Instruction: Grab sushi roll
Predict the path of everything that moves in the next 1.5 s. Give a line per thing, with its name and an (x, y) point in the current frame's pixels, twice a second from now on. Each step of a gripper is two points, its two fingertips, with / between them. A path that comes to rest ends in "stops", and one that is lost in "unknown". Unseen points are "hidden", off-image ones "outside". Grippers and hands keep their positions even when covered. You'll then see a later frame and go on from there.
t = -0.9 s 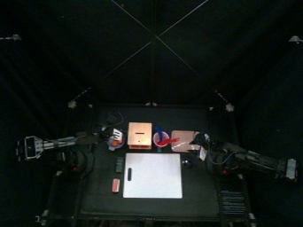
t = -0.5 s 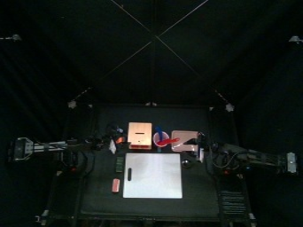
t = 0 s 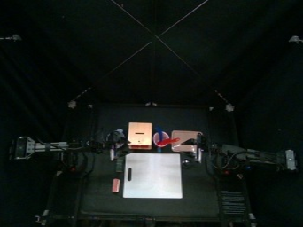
robot's left gripper: (131, 143)/(131, 154) (131, 145)/(131, 155) (121, 137)/(129, 142) (116, 163)/(125, 165)

